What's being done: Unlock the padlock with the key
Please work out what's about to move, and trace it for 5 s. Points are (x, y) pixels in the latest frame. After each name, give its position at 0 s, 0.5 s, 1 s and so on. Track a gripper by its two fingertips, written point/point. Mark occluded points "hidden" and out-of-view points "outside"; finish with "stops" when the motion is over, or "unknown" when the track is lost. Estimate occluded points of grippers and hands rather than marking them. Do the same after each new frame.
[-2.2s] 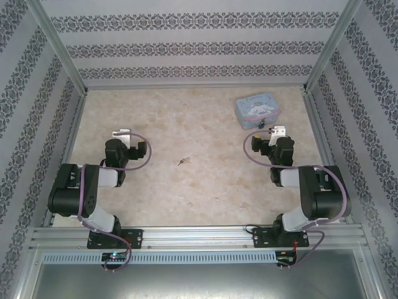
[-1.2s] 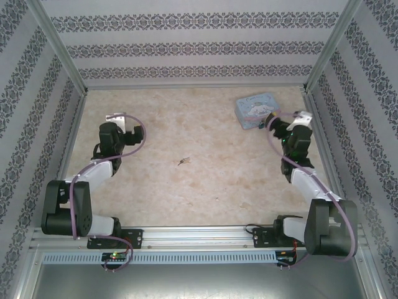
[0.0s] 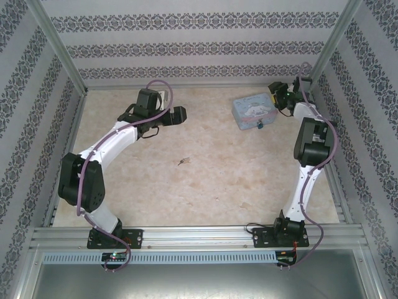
light blue cartoon tin box: (254, 111) (226, 120) (200, 129) (195, 130) (191, 131) stops
small blue padlock: (260, 125) (227, 136) (199, 145) (195, 146) (191, 147) stops
robot's left gripper: (165, 117)/(184, 115) (166, 120)/(185, 116) (168, 128)/(186, 124) (172, 127)/(189, 123) (170, 135)/(187, 131) (163, 124)/(182, 120) (166, 138)/(185, 139) (171, 154)/(184, 158) (176, 159)/(186, 163) (178, 157)/(187, 161) (181, 156)/(187, 159)
robot's right gripper: (269, 88)/(272, 96) (239, 109)/(243, 116) (224, 109)/(230, 116) (209, 117)/(216, 123) (203, 118)/(210, 124) (215, 112)/(234, 118) (237, 119)/(262, 119) (227, 155)/(248, 156) (220, 167)/(234, 170) stops

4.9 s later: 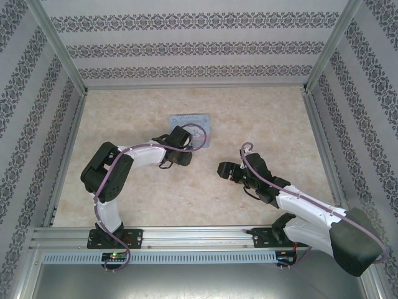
robot's left gripper: (180, 156)/(187, 159) (182, 156)/(188, 159) (182, 156)/(187, 158) (184, 158)/(188, 160) (186, 160)/(186, 160) (197, 151)/(197, 151) (205, 142)/(205, 142) (207, 137)/(207, 137) stops
robot's right gripper: (220, 167)/(233, 170) (220, 167)/(233, 170) (220, 167)/(233, 171) (219, 167)/(236, 172) (217, 167)/(233, 172) (218, 156)/(231, 158) (216, 152)/(225, 154) (216, 145)/(221, 147) (215, 138)/(219, 141) (212, 144)/(216, 143) (209, 147)/(213, 145)

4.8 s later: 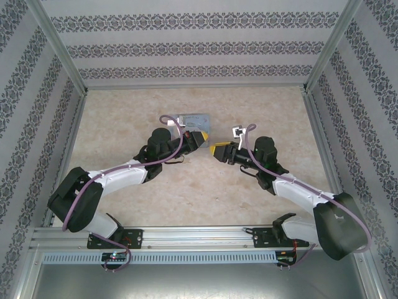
small keys on a ring: (208, 138) (208, 139) (207, 139) (207, 140) (207, 141) (208, 138) (207, 134) (203, 135) (201, 135) stops
robot's left gripper: (207, 136)/(207, 136) (207, 137)/(207, 137) (207, 136)/(207, 136) (207, 137)/(207, 137) (206, 137)/(208, 135) (199, 135)/(207, 130) (196, 141)/(201, 136) (197, 138)/(200, 134) (196, 138)/(198, 135) stops
robot's right gripper: (210, 147)/(214, 146) (206, 145)/(210, 143) (205, 143)/(208, 142) (205, 143)/(207, 142) (206, 142)/(206, 142) (211, 137)/(211, 137) (210, 133)/(210, 134) (207, 134)/(207, 135) (204, 136)/(204, 136) stops

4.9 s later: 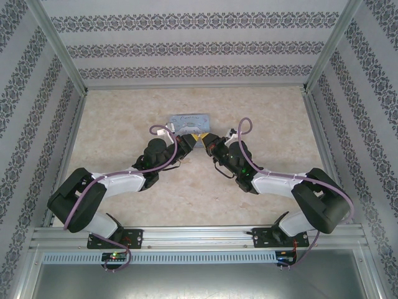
small keys on a ring: (198, 136) (201, 136) (203, 137) (206, 139) (206, 139) (206, 139) (206, 139) (205, 140) (205, 140) (205, 147) (206, 142)
robot's left gripper: (197, 137)/(197, 137) (197, 139)/(197, 139) (198, 134)/(198, 134) (203, 139)/(203, 139) (204, 139)/(204, 139) (204, 139)/(204, 139) (203, 139)/(204, 139) (203, 139)/(203, 139) (203, 139)/(203, 139) (194, 134)/(201, 133) (175, 149)/(186, 146)
robot's right gripper: (202, 136)/(202, 136) (219, 138)/(220, 146) (221, 131)/(224, 134) (210, 136)/(211, 137) (207, 136)/(208, 137) (206, 137)/(207, 138) (206, 138)/(206, 139) (206, 139)/(206, 139) (206, 139)/(206, 139) (207, 144)/(207, 144) (214, 139)/(214, 139)

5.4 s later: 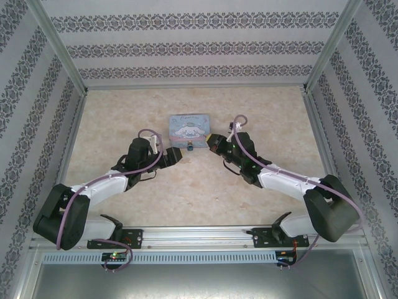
light blue cartoon tin box: (190, 131) (190, 131) (190, 131) (190, 130) (191, 128) (193, 126) (195, 125) stops
small keys on a ring: (206, 138) (199, 134) hidden hidden hidden hidden hidden hidden (203, 127) stops
robot's left gripper: (169, 157)/(182, 153) (174, 159)/(188, 157) (183, 152)/(197, 152) (185, 149)/(198, 151) (188, 146)/(201, 148) (192, 143)/(205, 146) (197, 143)/(209, 143) (198, 142)/(209, 140) (201, 143)/(209, 140) (201, 143)/(206, 140) (201, 143)/(204, 141)
robot's right gripper: (209, 137)/(209, 137) (200, 128)/(201, 128) (205, 127)/(205, 127) (204, 126)/(204, 126) (204, 125)/(205, 125) (204, 126)/(204, 127) stops

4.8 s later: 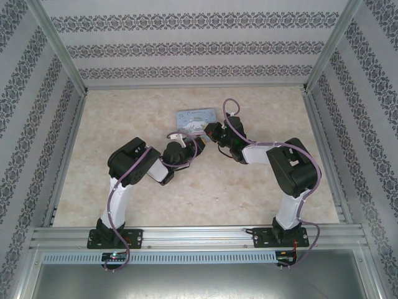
light blue cartoon tin box: (197, 125) (197, 125) (197, 128) (198, 136) (200, 140) stops
small blue padlock: hidden (205, 140) (203, 144) (199, 153) (201, 156) stops
small keys on a ring: (203, 127) (203, 127) (209, 132) (213, 160) (215, 168) (214, 165) (212, 163) (211, 161) (209, 160) stops
robot's left gripper: (201, 143)/(204, 141) (201, 142)/(203, 141) (199, 145)/(200, 145) (195, 153)/(195, 153) (199, 156)/(200, 156) stops
robot's right gripper: (206, 128)/(206, 128) (206, 128)/(206, 128) (211, 130)/(211, 131) (215, 161)/(216, 161) (216, 167)/(216, 168) (215, 166)/(215, 167) (213, 164)/(213, 164) (212, 161)/(212, 161) stops

